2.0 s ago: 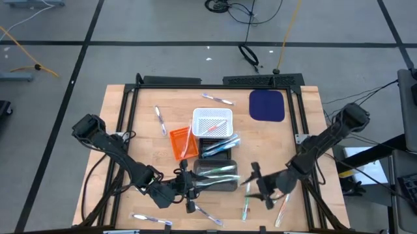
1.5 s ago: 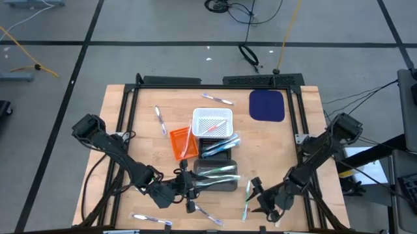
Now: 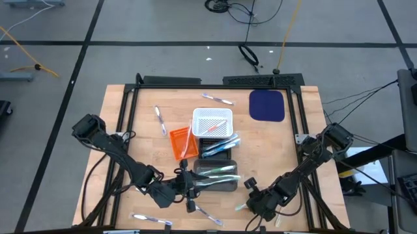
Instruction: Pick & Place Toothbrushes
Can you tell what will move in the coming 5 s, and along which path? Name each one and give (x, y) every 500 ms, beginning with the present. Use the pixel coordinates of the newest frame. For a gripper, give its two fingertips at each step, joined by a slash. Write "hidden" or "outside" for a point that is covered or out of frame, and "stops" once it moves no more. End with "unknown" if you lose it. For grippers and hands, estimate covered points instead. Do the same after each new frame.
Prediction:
green wrapped toothbrush: (253, 202) (252, 202) (242, 197) (232, 192) (228, 186) (225, 182) (222, 179) (220, 176) (217, 173) (214, 157) (212, 158)
robot's left gripper: (210, 178)/(211, 185) (210, 178)/(211, 185) (210, 178)/(211, 185) (216, 180)/(217, 187) (219, 178)/(220, 186) (223, 177)/(223, 185) (229, 176)/(230, 183) (229, 180)/(229, 181) (224, 178)/(224, 178) (218, 167)/(218, 168) (211, 167)/(211, 167)
robot's right gripper: (250, 201)/(250, 200) (248, 203)/(248, 203) (238, 206)/(238, 206) (228, 197)/(228, 197) (226, 191)/(226, 191) (225, 183)/(225, 183) (224, 183)/(224, 183) (224, 183)/(224, 183) (231, 186)/(231, 182) (238, 193)/(237, 189) (239, 194)/(238, 190)

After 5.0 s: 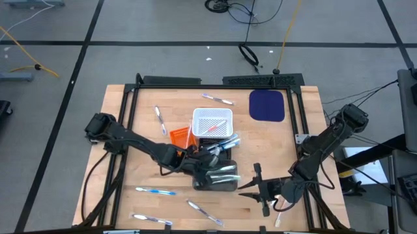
green wrapped toothbrush: (212, 158) (214, 164) (217, 170) (216, 174) stops
blue wrapped toothbrush: (156, 191) (156, 191) (156, 191) (156, 191) (156, 191) (156, 191) (156, 191) (156, 191) (156, 190) (159, 190) (176, 190)
robot's left gripper: (211, 167)/(211, 167) (210, 174)/(210, 174) (209, 174)/(210, 177) (206, 175)/(208, 181) (182, 187)/(183, 194) (165, 198)/(167, 204) (156, 190)/(158, 197) (150, 187)/(151, 193) (150, 189)/(152, 193) (156, 194)/(156, 194) (176, 189)/(177, 189)

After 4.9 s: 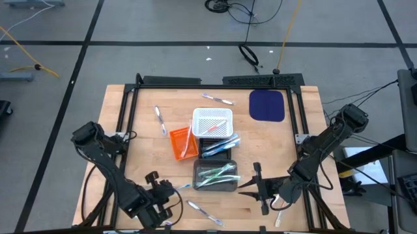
blue wrapped toothbrush: (171, 191) (198, 184) (212, 174) (212, 174) (213, 174) (213, 174) (212, 174) (215, 163) (223, 143) (220, 144) (217, 145)
robot's left gripper: (171, 191)/(171, 191) (200, 182)/(201, 182) (215, 173)/(215, 174) (216, 172)/(216, 173) (216, 172)/(216, 172) (215, 172)/(216, 173) (215, 172)/(215, 172) (211, 172)/(212, 177) (207, 174)/(208, 179) stops
robot's right gripper: (239, 192)/(238, 188) (226, 192)/(225, 188) (220, 187)/(218, 178) (219, 183)/(217, 174) (218, 180)/(217, 172) (216, 174)/(216, 165) (216, 170)/(216, 169) (220, 163)/(220, 162) (231, 139)/(231, 138) (227, 139)/(227, 138) (218, 142)/(218, 141)

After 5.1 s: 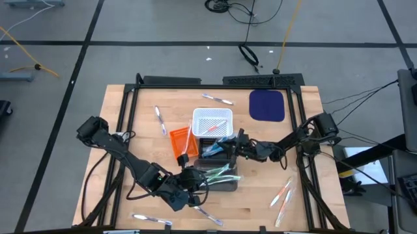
purple wrapped toothbrush: (161, 121) (161, 121) (161, 121) (161, 121) (161, 121) (161, 121) (161, 121) (161, 121) (163, 120) (166, 117) (168, 115)
robot's left gripper: (207, 172)/(209, 178) (207, 172)/(209, 178) (207, 172)/(208, 177) (201, 165)/(203, 170) (168, 136)/(172, 138) (160, 127)/(164, 128) (162, 130)/(166, 130) (161, 132)/(164, 131) stops
robot's right gripper: (217, 142)/(217, 141) (217, 145)/(218, 140) (217, 143)/(220, 135) (225, 143)/(228, 135) (233, 169)/(233, 159) (238, 181)/(237, 171) stops

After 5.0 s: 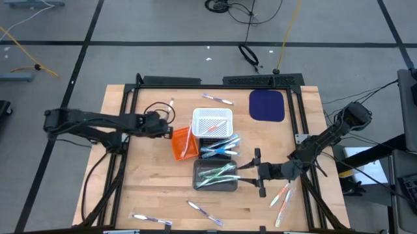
purple wrapped toothbrush: (168, 115) (184, 126) (200, 138) (211, 145) (214, 146) (217, 147) (218, 138) (223, 123) (223, 118) (221, 119) (217, 121)
robot's left gripper: (162, 131)/(162, 131) (180, 139)/(180, 139) (198, 158)/(198, 158) (207, 161)/(207, 161) (213, 160)/(213, 160) (212, 159)/(213, 159) (209, 155)/(211, 161) (209, 153)/(211, 158) (210, 145)/(212, 151) (210, 137)/(212, 142) (206, 125)/(209, 130)
robot's right gripper: (237, 178)/(237, 169) (229, 166)/(229, 158) (221, 154)/(221, 147) (216, 152)/(216, 145) (216, 154)/(216, 147) (216, 150)/(216, 149) (215, 139)/(216, 138) (223, 120)/(224, 120) (222, 120)/(222, 119) (221, 120)/(221, 119) (220, 122)/(222, 116)

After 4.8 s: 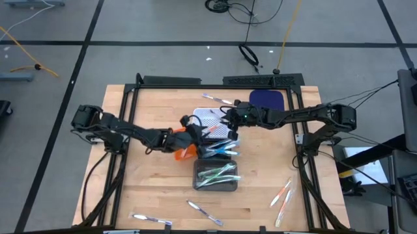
purple wrapped toothbrush: (220, 119) (212, 125) stops
robot's left gripper: (208, 128)/(211, 133) (206, 125)/(209, 129) (203, 119)/(206, 123) (196, 101)/(199, 105) (195, 96)/(198, 100) (193, 96)/(196, 100) (192, 97)/(195, 101) (192, 96)/(195, 100) (190, 80)/(194, 83) (192, 83)/(196, 87) (192, 86)/(196, 89)
robot's right gripper: (220, 121)/(221, 118) (220, 123)/(222, 116) (217, 121)/(219, 115) (213, 119)/(214, 113) (211, 121)/(212, 115) (209, 120)/(211, 115) (209, 120)/(211, 115) (210, 120)/(211, 115) (211, 117)/(212, 112) (210, 123)/(211, 118) (215, 125)/(216, 119)

